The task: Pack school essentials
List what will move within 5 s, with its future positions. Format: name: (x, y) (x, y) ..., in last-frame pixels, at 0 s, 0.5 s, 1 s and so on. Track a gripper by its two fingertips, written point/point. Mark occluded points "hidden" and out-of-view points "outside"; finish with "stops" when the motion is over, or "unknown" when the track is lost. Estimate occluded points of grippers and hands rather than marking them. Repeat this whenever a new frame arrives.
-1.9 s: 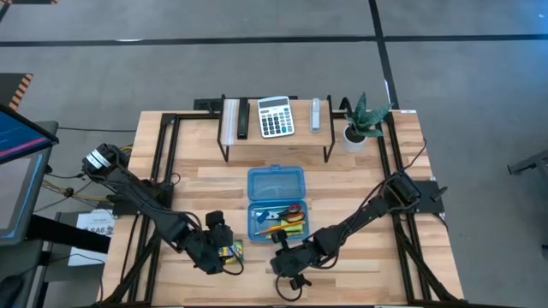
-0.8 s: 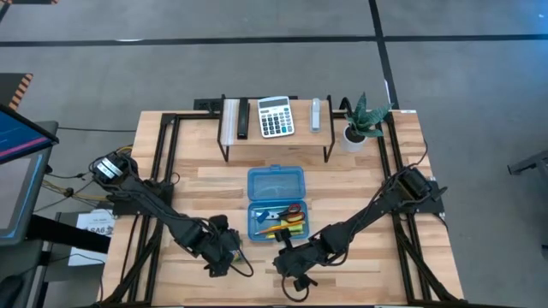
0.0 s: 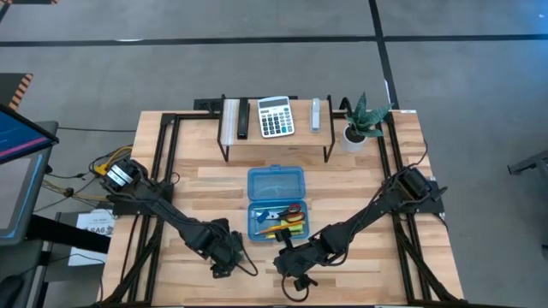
yellow crayon box: (226, 253) (225, 254) (225, 255) (225, 256) (226, 258) (234, 254) (254, 235) (268, 222) (270, 219) stops
robot's left gripper: (229, 241)/(230, 263) (228, 242)/(229, 263) (227, 243)/(228, 262) (230, 249)/(230, 265) (231, 251)/(231, 266) (240, 246)/(240, 262) (254, 228)/(253, 244) (270, 217)/(269, 231) stops
robot's right gripper: (275, 265)/(275, 263) (276, 265)/(275, 263) (276, 264)/(275, 263) (280, 265)/(279, 264) (286, 263)/(286, 262) (302, 244)/(302, 243) (306, 238)/(306, 236) stops

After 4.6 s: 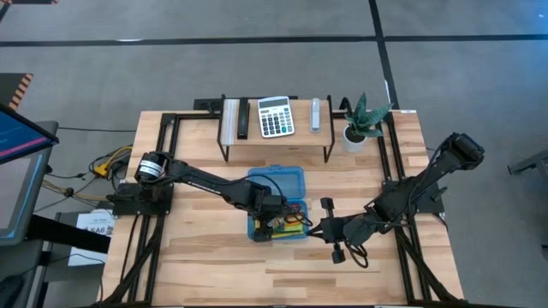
robot's left gripper: (269, 212)/(269, 230) (270, 212)/(270, 231) (274, 211)/(273, 230) (274, 211)/(273, 230) (273, 210)/(271, 230) (268, 210)/(267, 227) (269, 208)/(270, 230) (272, 208)/(270, 230) (270, 215)/(268, 227) (263, 216)/(263, 218) (259, 206)/(259, 207)
robot's right gripper: (307, 235)/(306, 233) (307, 235)/(306, 233) (307, 235)/(307, 233) (307, 235)/(307, 233) (307, 235)/(307, 233) (308, 235)/(308, 233) (308, 234)/(308, 232) (308, 234)/(308, 232) (308, 234)/(308, 232) (309, 234)/(309, 232) (309, 219)/(309, 217)

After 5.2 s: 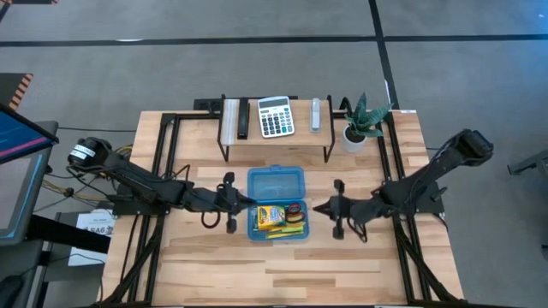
blue plastic pencil case: (277, 204) (277, 204) (277, 204) (277, 204) (277, 204) (277, 203) (277, 205) (276, 210) (276, 216) (276, 219) (276, 222)
robot's left gripper: (257, 202)/(257, 202) (250, 195)/(250, 195) (238, 185)/(238, 185) (241, 183)/(241, 183) (248, 182)/(248, 182) (248, 181)/(249, 181) (249, 180)/(249, 180) (253, 179)/(253, 180) (254, 188)/(254, 188) (252, 200)/(252, 200) (250, 213)/(250, 213)
robot's right gripper: (313, 211)/(313, 209) (318, 191)/(318, 190) (318, 181)/(318, 181) (307, 177)/(307, 176) (305, 177)/(306, 176) (302, 176)/(302, 175) (299, 172)/(300, 172) (298, 179)/(298, 179) (296, 187)/(296, 187) (296, 194)/(296, 193) (297, 210)/(297, 209)

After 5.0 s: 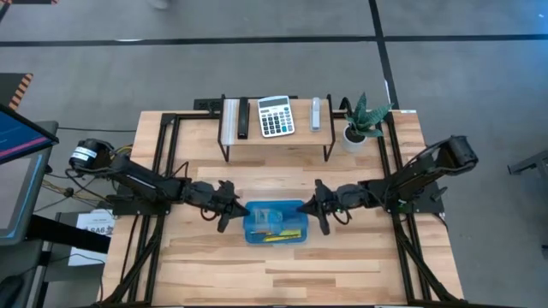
robot's left gripper: (250, 213)/(250, 213) (248, 221)/(248, 221) (251, 220)/(251, 220) (259, 236)/(259, 236) (258, 235)/(258, 236) (257, 234)/(257, 235) (257, 234)/(257, 235) (258, 231)/(258, 232) (264, 228)/(264, 228) (265, 217)/(265, 217) (253, 207)/(253, 208)
robot's right gripper: (297, 210)/(297, 209) (295, 220)/(295, 219) (292, 221)/(292, 220) (295, 229)/(295, 228) (297, 231)/(297, 231) (298, 231)/(298, 230) (300, 231)/(300, 230) (299, 231)/(299, 230) (301, 227)/(301, 226) (304, 222)/(304, 221) (306, 218)/(306, 217)

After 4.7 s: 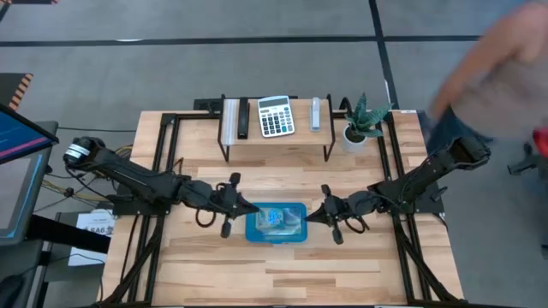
robot's left gripper: (260, 210)/(260, 210) (249, 208)/(249, 208) (243, 201)/(243, 201) (221, 185)/(221, 185) (213, 180)/(213, 180) stops
robot's right gripper: (305, 220)/(305, 219) (309, 214)/(309, 214) (320, 203)/(320, 202) (333, 180)/(333, 179) (342, 175)/(342, 174) (347, 174)/(347, 173) stops

